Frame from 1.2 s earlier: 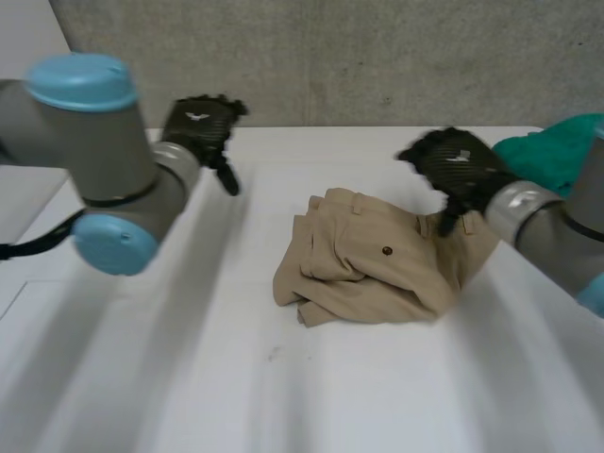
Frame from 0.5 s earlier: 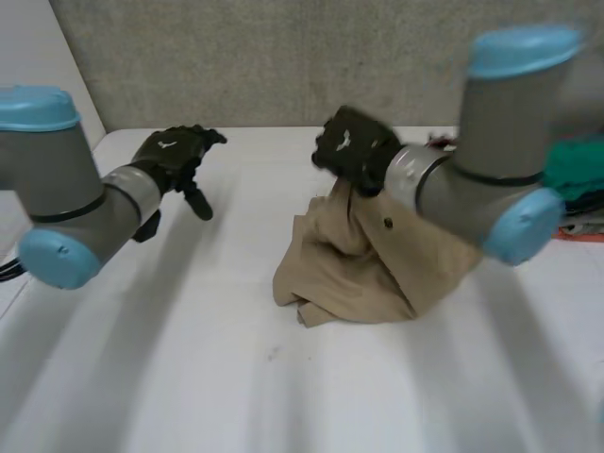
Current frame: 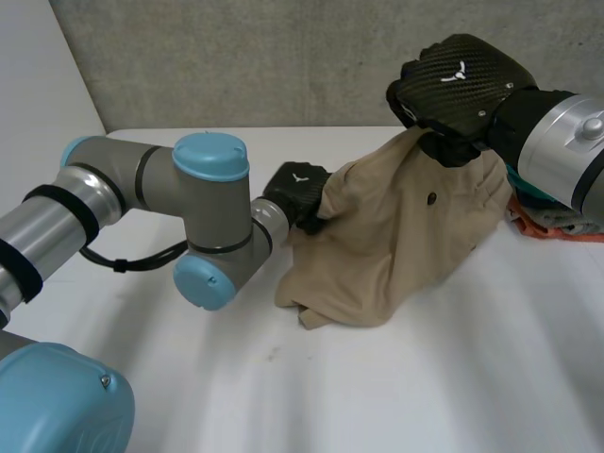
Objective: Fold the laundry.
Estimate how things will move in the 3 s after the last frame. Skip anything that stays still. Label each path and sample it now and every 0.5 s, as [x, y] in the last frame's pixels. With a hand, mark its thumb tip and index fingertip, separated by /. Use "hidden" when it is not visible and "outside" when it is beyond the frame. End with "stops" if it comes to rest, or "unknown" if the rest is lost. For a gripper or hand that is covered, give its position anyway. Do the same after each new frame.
khaki shorts: [389, 225] [365, 228] [342, 232] [344, 236] [340, 225] [314, 150] [289, 75]
left robot hand: [319, 226]/[336, 185] [280, 252]/[300, 202] [241, 277]/[264, 219] [235, 280]/[260, 228] [230, 281]/[257, 236] outside outside
right robot hand: [422, 142]/[408, 125] [423, 214]/[409, 193] [424, 286]/[410, 262] [438, 286]/[426, 267] [448, 266]/[438, 249] [444, 164]/[435, 147] [440, 62]/[432, 45]

